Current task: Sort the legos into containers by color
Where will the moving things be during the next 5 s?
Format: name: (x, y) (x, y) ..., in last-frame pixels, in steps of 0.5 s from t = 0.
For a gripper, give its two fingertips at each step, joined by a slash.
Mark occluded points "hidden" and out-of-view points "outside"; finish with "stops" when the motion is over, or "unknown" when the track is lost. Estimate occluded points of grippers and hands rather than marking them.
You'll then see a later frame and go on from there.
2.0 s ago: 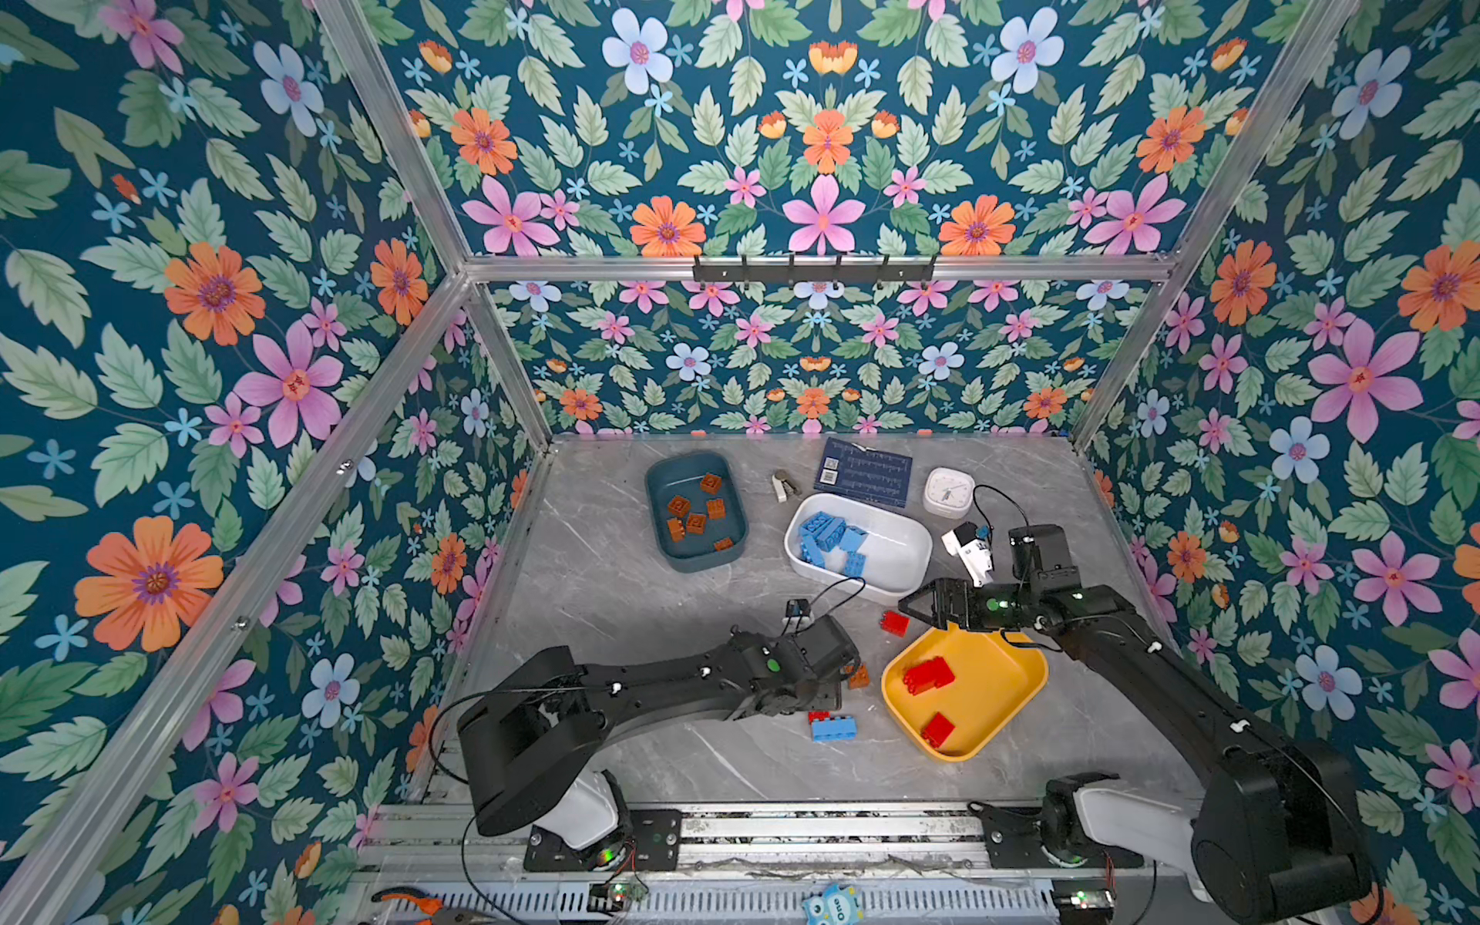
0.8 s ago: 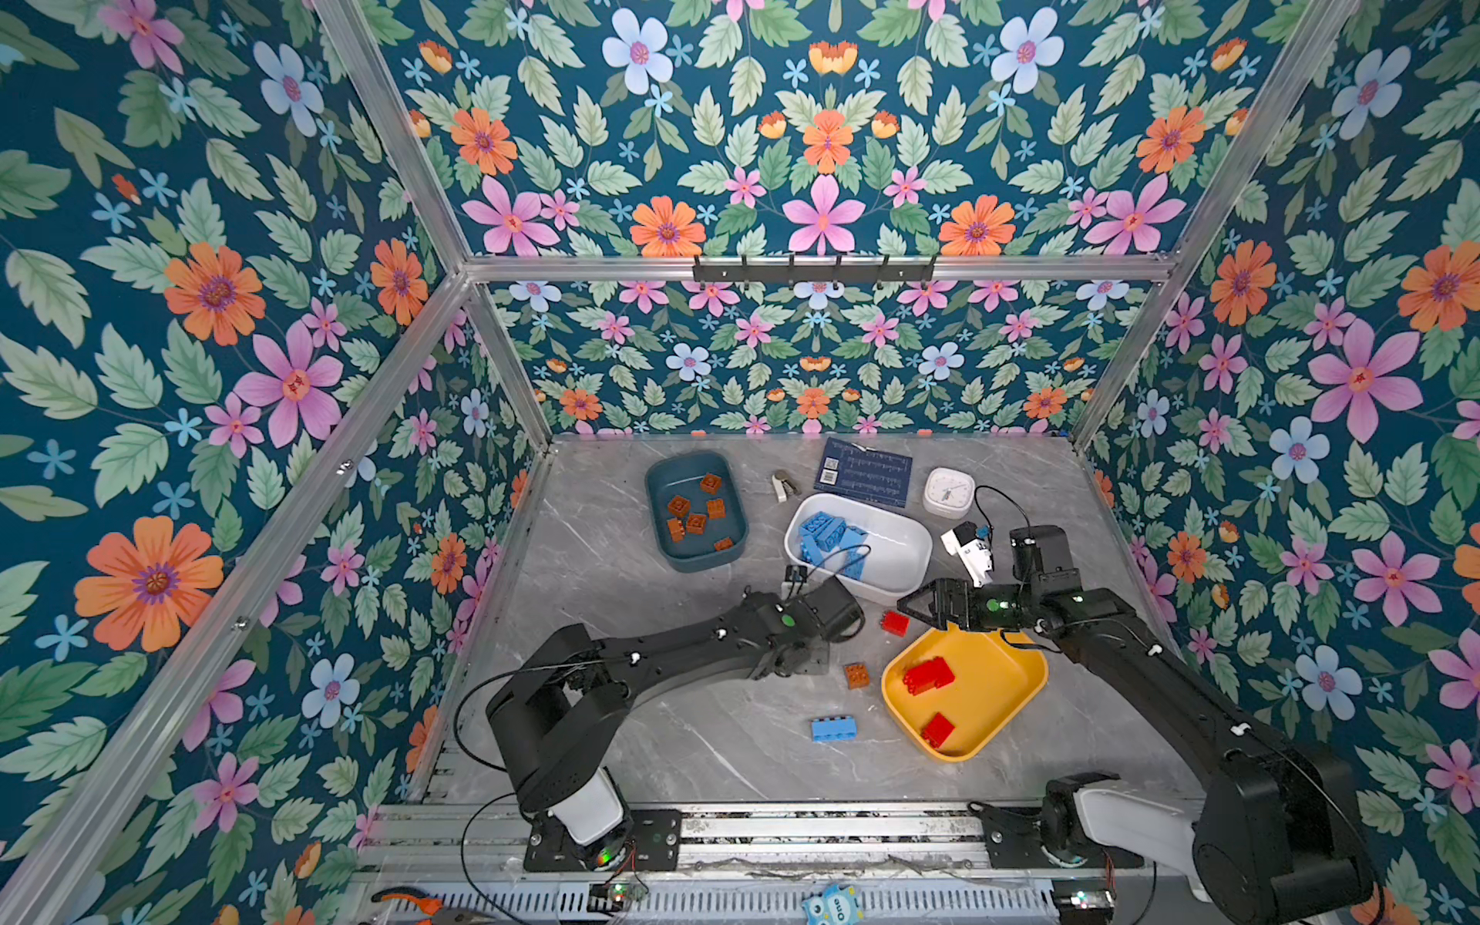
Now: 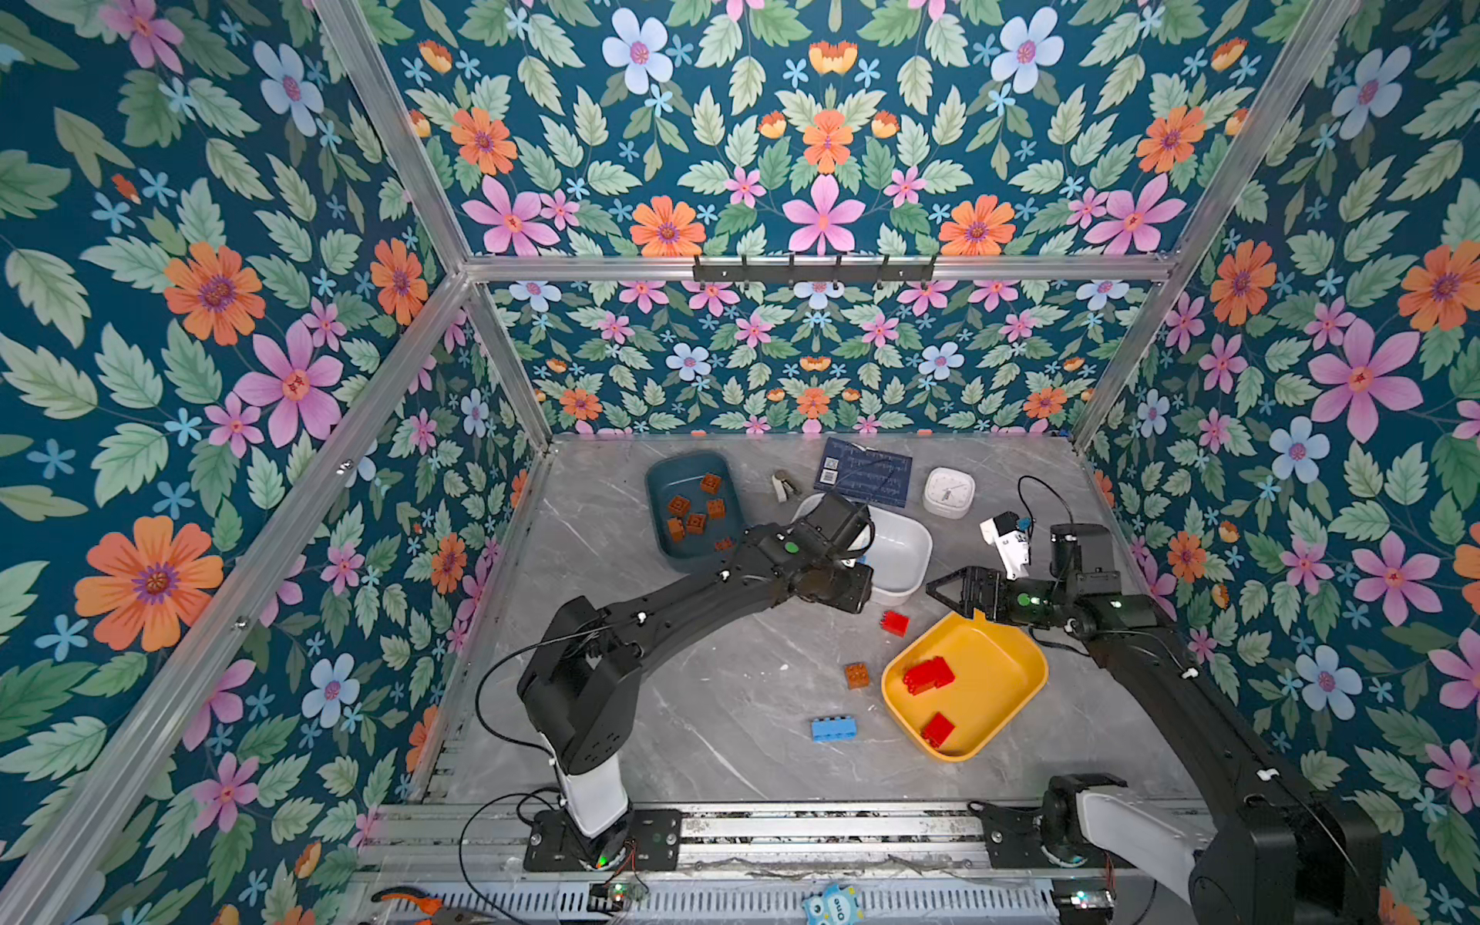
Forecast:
robot's left gripper: (854, 592)/(870, 597) (918, 660)/(933, 668) (910, 665)/(943, 681) (841, 672)/(879, 695) (821, 708)/(844, 744) (830, 721)/(836, 733) (832, 658)/(840, 669) (835, 544)/(844, 551) (847, 541)/(856, 548) (852, 531)/(876, 548) (837, 574)/(869, 593)

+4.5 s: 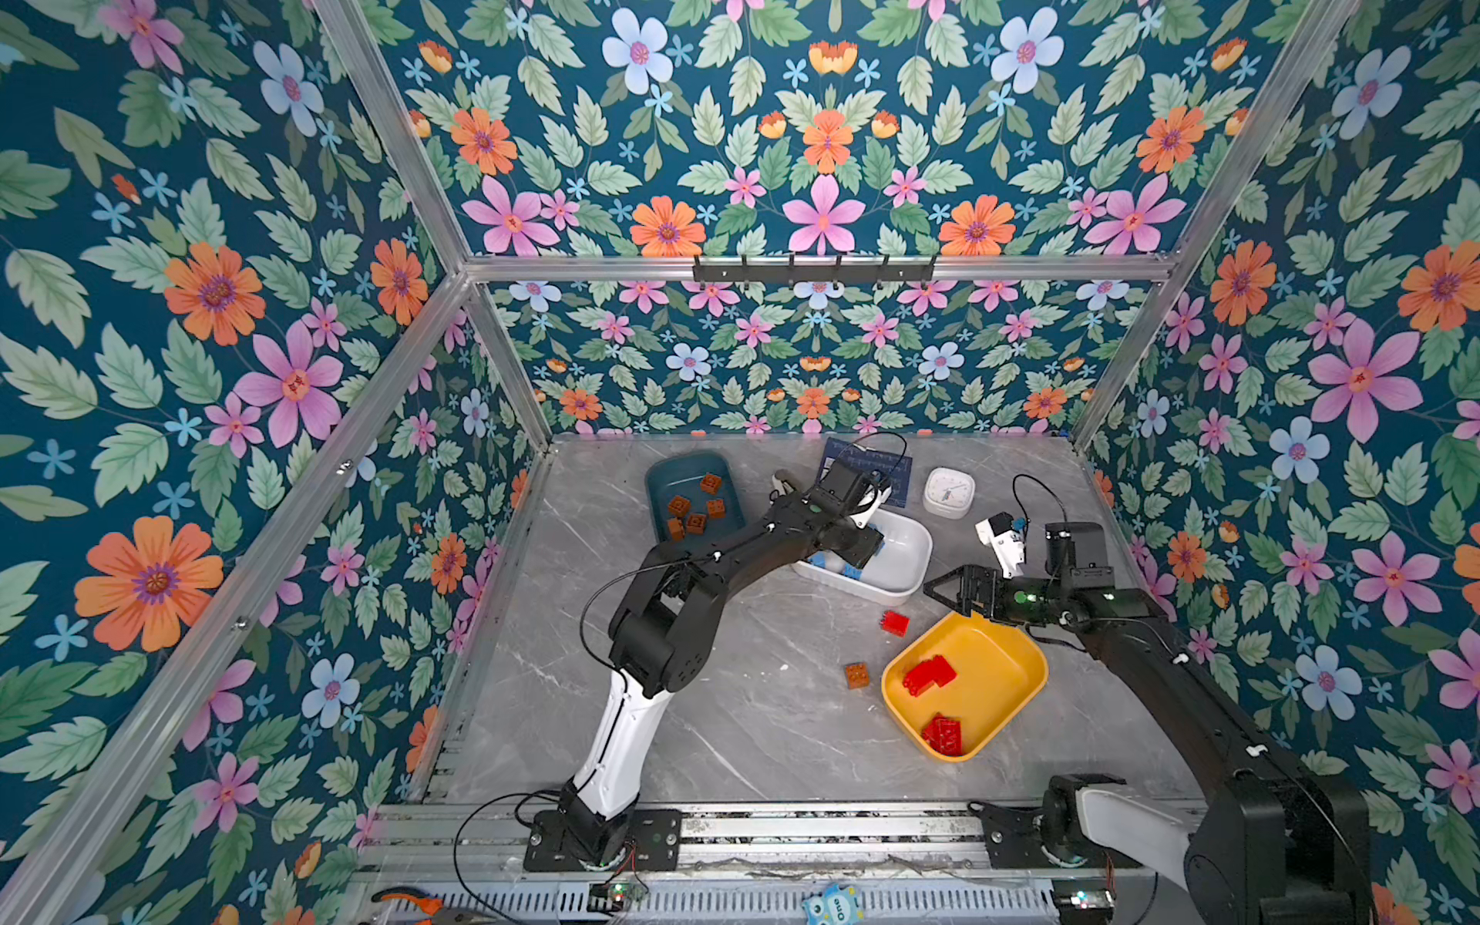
robot's left gripper: (852, 531)/(876, 548) (837, 574)/(869, 593) (829, 644)/(862, 654) (831, 658)/(864, 663) (827, 660)/(860, 666) (815, 661)/(848, 670) (825, 673)/(859, 685) (833, 679)/(853, 687) (831, 659)/(843, 664) (753, 544)/(765, 547) (717, 515)/(730, 517)

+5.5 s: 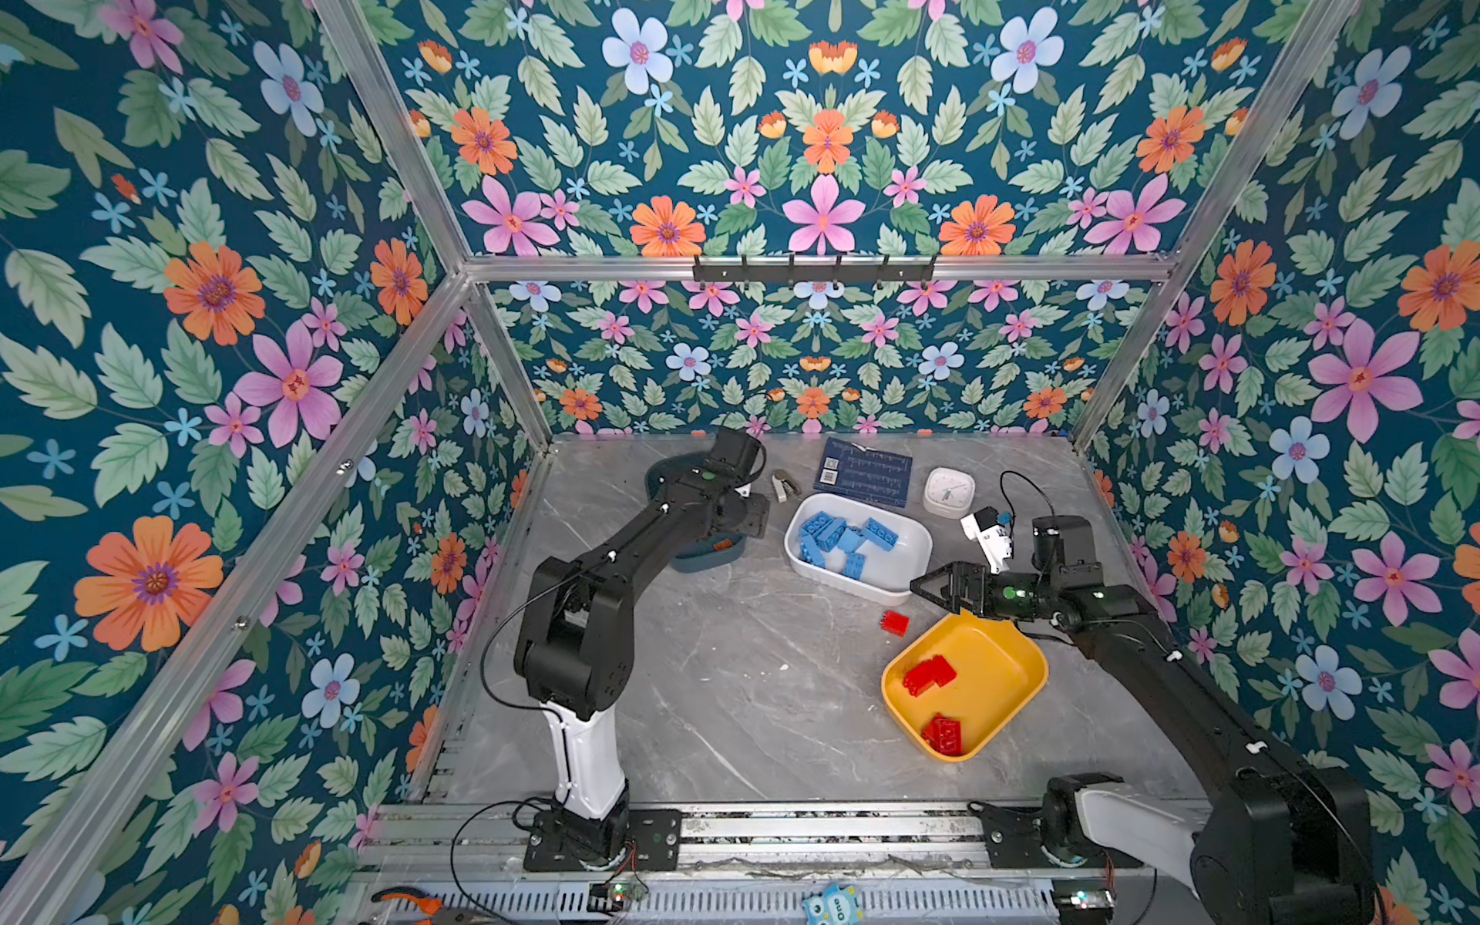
robot's left gripper: (724, 514)/(761, 522) (821, 584)/(857, 599) (861, 604)/(895, 617) (873, 613)/(906, 627) (866, 612)/(894, 624) (841, 616)/(868, 630) (857, 613)/(890, 620) (858, 616)/(890, 615) (842, 617)/(871, 617) stops

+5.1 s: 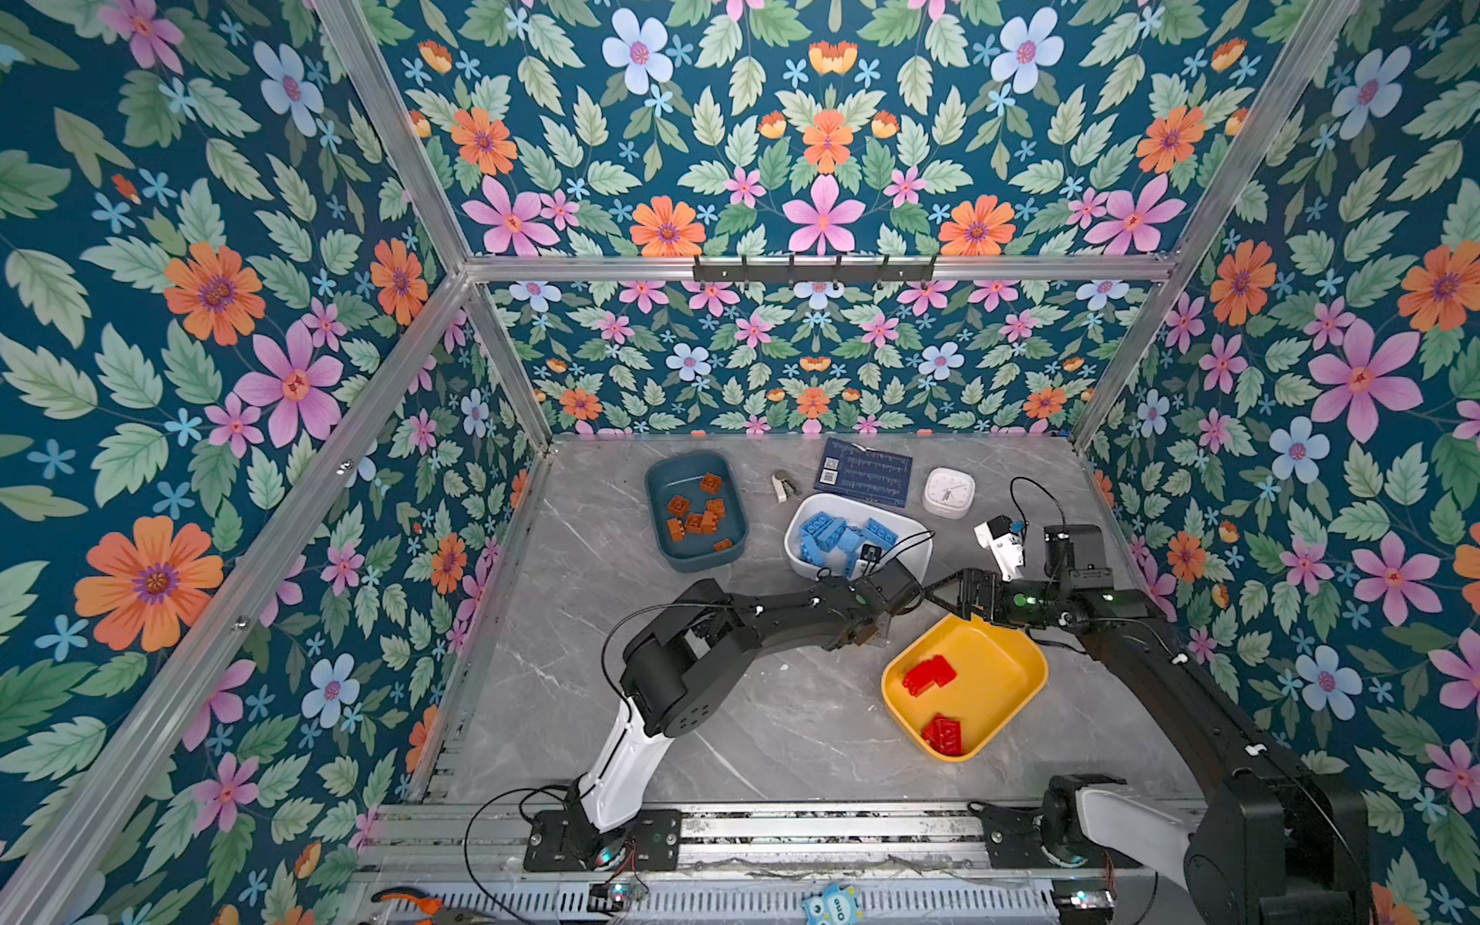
robot's left gripper: (850, 615)/(864, 619) (867, 632)/(884, 638) (919, 671)/(944, 683) (888, 630)/(935, 659) (719, 569)/(774, 580) (584, 597)/(641, 583) (574, 578)/(630, 563) (570, 565)/(626, 550) stops
robot's right gripper: (925, 592)/(956, 600) (926, 585)/(958, 593) (930, 580)/(964, 589) (933, 583)/(970, 591) (970, 580)/(1016, 596) (999, 572)/(1047, 593) (998, 564)/(1049, 576) stops

